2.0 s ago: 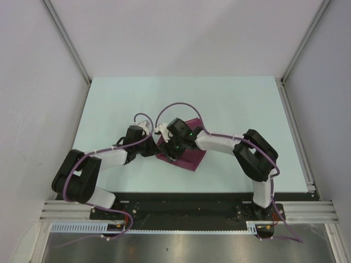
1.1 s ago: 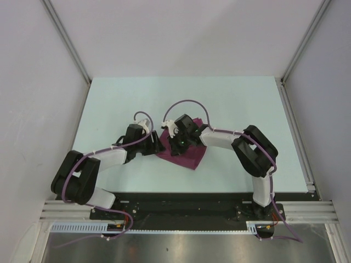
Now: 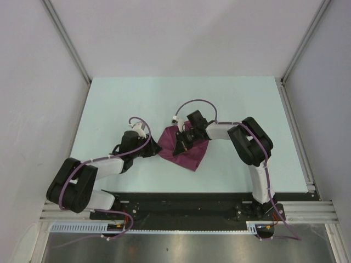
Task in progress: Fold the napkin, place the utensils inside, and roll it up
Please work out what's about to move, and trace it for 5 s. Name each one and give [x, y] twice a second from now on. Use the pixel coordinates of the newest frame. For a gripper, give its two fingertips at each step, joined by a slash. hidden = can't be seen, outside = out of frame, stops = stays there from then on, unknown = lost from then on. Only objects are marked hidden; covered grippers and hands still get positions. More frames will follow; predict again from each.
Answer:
robot's left gripper: [156, 149]/[161, 148] [160, 148]/[160, 148] [161, 148]/[161, 148] [161, 148]/[161, 148] [162, 148]/[162, 148] [161, 148]/[161, 148] [161, 148]/[161, 148] [161, 148]/[161, 148] [162, 148]/[162, 148] [154, 141]/[164, 139] [150, 143]/[161, 143]
robot's right gripper: [174, 156]/[174, 156] [171, 155]/[177, 152] [169, 167]/[177, 154] [175, 163]/[180, 154] [175, 162]/[176, 160] [176, 166]/[184, 155] [173, 169]/[178, 157] [176, 166]/[180, 159] [174, 162]/[177, 157] [175, 161]/[175, 161] [175, 167]/[175, 167]

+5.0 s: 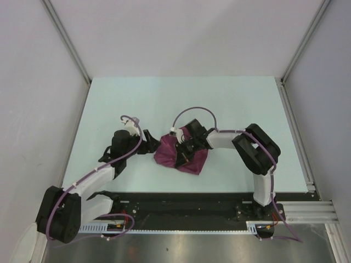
maroon cloth napkin: [184, 151] [188, 149] stops
robot's left gripper: [149, 143]/[160, 142] [161, 145]/[171, 149] [163, 147]/[173, 153] [164, 150]/[174, 154] [165, 151]/[175, 156] [158, 143]/[171, 147] [168, 162]/[177, 163] [171, 158]/[180, 159] [171, 158]/[180, 160] [171, 160]/[181, 161] [172, 157]/[182, 158]
robot's right gripper: [176, 167]/[176, 167] [179, 164]/[179, 164] [179, 163]/[179, 163] [179, 163]/[179, 163] [180, 161]/[180, 161] [181, 159]/[181, 159] [181, 159]/[181, 159] [180, 161]/[180, 161] stops

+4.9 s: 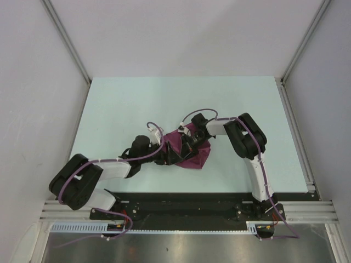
maroon cloth napkin: [189, 147] [190, 147] [189, 148] [189, 148] [189, 148] [188, 148] [187, 147] [185, 151] stops
robot's left gripper: [173, 158]/[182, 159] [173, 156]/[183, 156] [174, 155]/[184, 155] [173, 155]/[183, 155] [158, 150]/[171, 149] [150, 149]/[163, 146] [148, 149]/[161, 146] [150, 153]/[162, 150] [154, 156]/[165, 154] [165, 157]/[165, 157] [165, 156]/[165, 156]
robot's right gripper: [179, 162]/[179, 162] [178, 160]/[180, 161] [183, 154]/[188, 156] [187, 156]/[193, 154] [182, 160]/[190, 154] [178, 167]/[185, 157] [178, 165]/[183, 158] [176, 170]/[176, 170] [176, 169]/[176, 169] [178, 167]/[178, 167] [180, 159]/[185, 153]

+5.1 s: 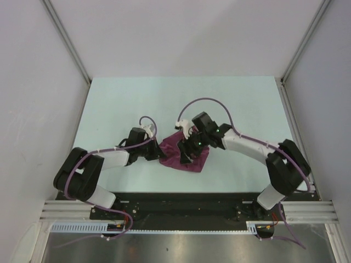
robot's left gripper: [166, 156]/[166, 156] [166, 156]/[166, 156] [159, 153]/[168, 151] [156, 149]/[167, 148] [163, 159]/[174, 159] [165, 159]/[176, 160] [155, 152]/[169, 153] [157, 150]/[169, 151] [163, 152]/[166, 152] [167, 150]/[167, 150] [167, 150]/[167, 150]
robot's right gripper: [180, 163]/[187, 154] [183, 172]/[190, 161] [187, 168]/[187, 168] [185, 169]/[185, 169] [186, 168]/[186, 168] [187, 166]/[187, 166] [186, 166]/[186, 166] [186, 166]/[186, 166] [186, 165]/[186, 165] [186, 153]/[192, 151] [174, 165]/[180, 153]

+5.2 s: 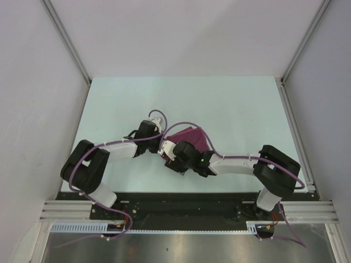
maroon cloth napkin: [188, 149] [186, 150] [183, 153] [184, 156] [187, 157] stops
robot's left gripper: [167, 150]/[167, 150] [166, 150]/[168, 150] [148, 141]/[161, 139] [147, 151]/[160, 149] [158, 152]/[169, 152] [164, 153]/[168, 153] [167, 150]/[167, 150] [167, 149]/[167, 149] [168, 149]/[168, 149] [164, 148]/[170, 148] [152, 142]/[166, 142]
robot's right gripper: [176, 166]/[182, 154] [179, 161]/[182, 154] [175, 161]/[176, 159] [175, 165]/[176, 165] [179, 163]/[179, 164] [179, 163]/[180, 164] [181, 157]/[189, 154] [181, 170]/[189, 159] [183, 166]/[190, 156] [184, 160]/[186, 158] [182, 164]/[183, 163]

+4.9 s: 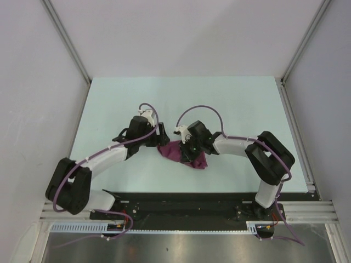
maroon cloth napkin: [185, 153] [189, 158] [191, 159] [192, 159] [192, 159] [192, 159] [192, 159] [191, 163] stops
robot's left gripper: [156, 140]/[169, 140] [154, 145]/[167, 145] [163, 148]/[174, 148] [174, 151]/[174, 151] [174, 150]/[174, 150] [174, 150]/[174, 150] [168, 148]/[177, 148] [158, 146]/[170, 146] [162, 153]/[174, 155] [165, 154]/[174, 154] [171, 153]/[175, 153]
robot's right gripper: [182, 162]/[183, 161] [184, 166]/[184, 166] [186, 167]/[186, 167] [186, 165]/[189, 166] [179, 160]/[188, 153] [177, 168]/[186, 158] [182, 162]/[184, 161] [178, 166]/[179, 166] stops

